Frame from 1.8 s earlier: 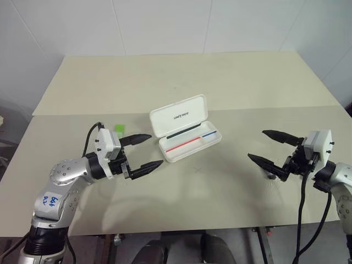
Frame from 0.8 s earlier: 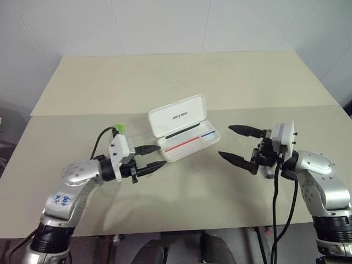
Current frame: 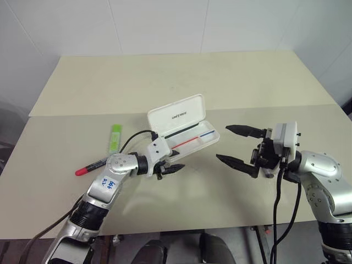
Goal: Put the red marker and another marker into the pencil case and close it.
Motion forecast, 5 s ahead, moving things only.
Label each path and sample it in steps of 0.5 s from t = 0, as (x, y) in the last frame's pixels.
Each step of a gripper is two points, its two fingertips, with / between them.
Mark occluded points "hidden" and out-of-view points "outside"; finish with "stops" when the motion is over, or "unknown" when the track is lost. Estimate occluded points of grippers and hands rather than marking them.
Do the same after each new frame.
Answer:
white pencil case: (184, 128) (186, 130) (188, 140) (192, 151) (193, 154) (193, 153) (192, 153) stops
left gripper: (180, 153)/(185, 165) (181, 157)/(183, 161) (180, 166)/(182, 170) (181, 178)/(182, 181) (185, 179)/(189, 197) (184, 168)/(190, 195) (154, 153)/(167, 179) (104, 150)/(122, 173) (79, 158)/(98, 178) (83, 163)/(99, 180) (94, 168)/(103, 177)
right gripper: (225, 127)/(216, 155) (230, 119)/(219, 148) (230, 118)/(220, 147) (230, 118)/(220, 147) (227, 118)/(218, 147) (220, 119)/(213, 148) (212, 119)/(207, 147) (214, 124)/(213, 152) (228, 130)/(229, 158) (233, 131)/(234, 160) (230, 130)/(231, 160)

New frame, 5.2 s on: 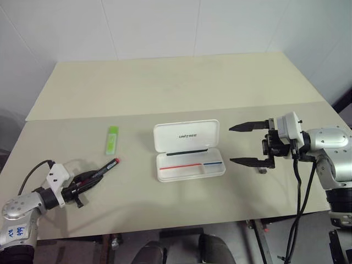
red and black marker: (98, 173) (121, 153) (168, 157) (187, 158) (188, 163) stops
green highlighter: (112, 140) (111, 142) (112, 141) (114, 140) (114, 141) (113, 141) (115, 140) (114, 140) (115, 140) (118, 138) (148, 107)
small gray-purple eraser: (261, 167) (266, 170) (265, 168) (268, 169) stops
left gripper: (98, 171)/(103, 176) (120, 151)/(125, 157) (168, 155)/(171, 162) (184, 155)/(187, 162) (189, 149)/(194, 166) (159, 142)/(174, 163) (86, 141)/(115, 148) (97, 142)/(123, 146) (107, 143)/(122, 144) (113, 141)/(122, 141) (140, 109)/(149, 115)
right gripper: (229, 129)/(230, 160) (228, 131)/(228, 161) (230, 135)/(229, 163) (243, 134)/(238, 163) (244, 133)/(238, 162) (237, 133)/(232, 162) (224, 135)/(224, 163) (224, 135)/(223, 165) (225, 134)/(223, 163) (226, 132)/(223, 162) (237, 130)/(232, 158)

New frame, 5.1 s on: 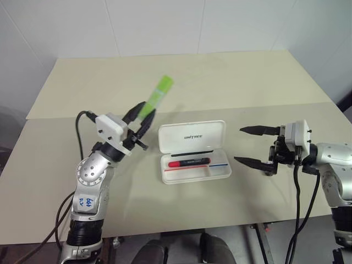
green highlighter: (155, 100) (192, 152) (196, 171) (195, 173) (190, 172) (189, 172) stops
small gray-purple eraser: (268, 169) (267, 169) (267, 169) (267, 169) (266, 168) (267, 169) (267, 168) (267, 168) (267, 168) (263, 166) (243, 160)
left gripper: (146, 101)/(156, 109) (184, 149)/(188, 160) (190, 166)/(193, 177) (188, 166)/(192, 182) (181, 163)/(188, 187) (182, 159)/(190, 186) (180, 149)/(190, 180) (165, 142)/(175, 174) (163, 141)/(174, 172) (163, 139)/(174, 170) (160, 141)/(173, 171)
right gripper: (239, 129)/(234, 157) (258, 129)/(249, 156) (263, 131)/(255, 159) (263, 131)/(254, 160) (260, 131)/(251, 160) (257, 137)/(249, 164) (262, 154)/(254, 177) (264, 157)/(251, 176) (266, 162)/(248, 175) (267, 165)/(250, 172) (246, 158)/(236, 165)

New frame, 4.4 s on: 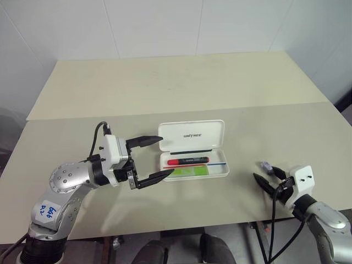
white pencil case: (193, 151) (192, 151) (191, 151) (189, 151) (190, 151) (190, 151) (190, 151) (189, 151) (191, 151) (192, 152) (194, 166)
small gray-purple eraser: (267, 168) (247, 161) (227, 154) (217, 159) (216, 164) (216, 168) stops
left gripper: (163, 138)/(174, 169) (161, 141)/(173, 171) (158, 144)/(171, 173) (155, 148)/(167, 178) (154, 149)/(165, 180) (153, 150)/(164, 180) (144, 145)/(152, 165) (134, 140)/(139, 149) (135, 130)/(137, 132) (162, 132)/(163, 134) (179, 156)/(180, 158)
right gripper: (271, 167)/(253, 173) (250, 159)/(239, 166) (229, 152)/(224, 159) (217, 152)/(216, 164) (214, 151)/(215, 171) (211, 150)/(214, 175) (219, 145)/(222, 171) (228, 139)/(230, 168) (232, 133)/(232, 162) stops

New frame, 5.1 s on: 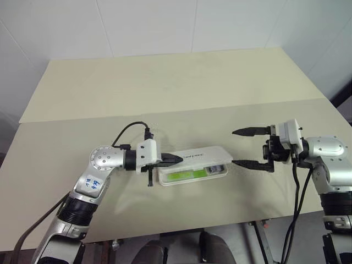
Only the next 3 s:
left gripper: (182, 158)/(183, 160) (184, 161)/(186, 163) (185, 163)/(186, 165) (177, 159)/(180, 164) (170, 155)/(173, 163) (159, 147)/(166, 166) (140, 145)/(152, 170)

